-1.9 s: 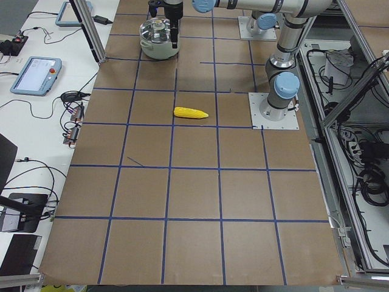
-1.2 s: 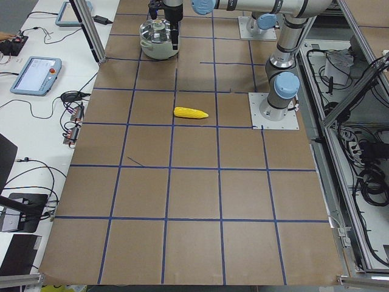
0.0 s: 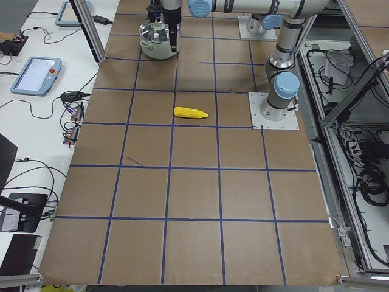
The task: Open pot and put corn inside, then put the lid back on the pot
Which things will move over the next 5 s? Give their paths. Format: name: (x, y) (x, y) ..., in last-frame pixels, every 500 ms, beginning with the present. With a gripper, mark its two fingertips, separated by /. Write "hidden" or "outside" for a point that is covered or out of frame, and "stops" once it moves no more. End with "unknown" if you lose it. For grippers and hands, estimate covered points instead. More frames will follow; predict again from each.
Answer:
yellow corn cob: (190, 113) (190, 113) (190, 113) (190, 113) (190, 113) (190, 113) (190, 113) (190, 112) (188, 106) (186, 100) (183, 92)
glass pot lid: (157, 29) (157, 29) (157, 29) (157, 23) (155, 16) (154, 9) hidden hidden hidden hidden hidden
robot's left gripper: (174, 53)/(175, 41) (175, 53)/(175, 41) (175, 53)/(175, 41) (175, 53)/(175, 41) (175, 53)/(175, 41) (176, 54)/(176, 43) (174, 82)/(176, 70) (176, 108)/(179, 95) (182, 118)/(185, 106) (184, 115)/(185, 109) (177, 91)/(178, 88)
robot's right gripper: (160, 22)/(160, 14) (158, 25)/(157, 16) (158, 28)/(158, 20) (159, 28)/(159, 22) (159, 25)/(159, 21) (160, 4)/outside outside outside outside outside outside

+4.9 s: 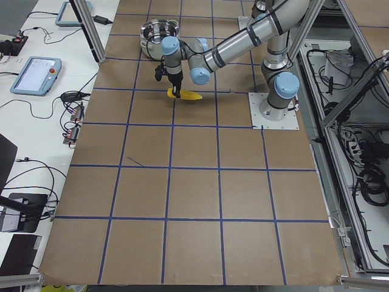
yellow corn cob: (184, 95) (174, 69) (163, 42) (159, 32) (158, 35) (158, 38) stops
robot's left gripper: (178, 96)/(179, 92) (166, 63)/(167, 59) (157, 37)/(157, 34) (153, 34)/(153, 31) (151, 37)/(152, 30) (150, 40)/(152, 29) (157, 50)/(160, 38) (176, 53)/(178, 41) (180, 48)/(181, 36) stops
robot's right gripper: outside outside outside outside outside outside outside outside (156, 14)/(156, 9) (156, 20)/(156, 15) (158, 22)/(157, 17)

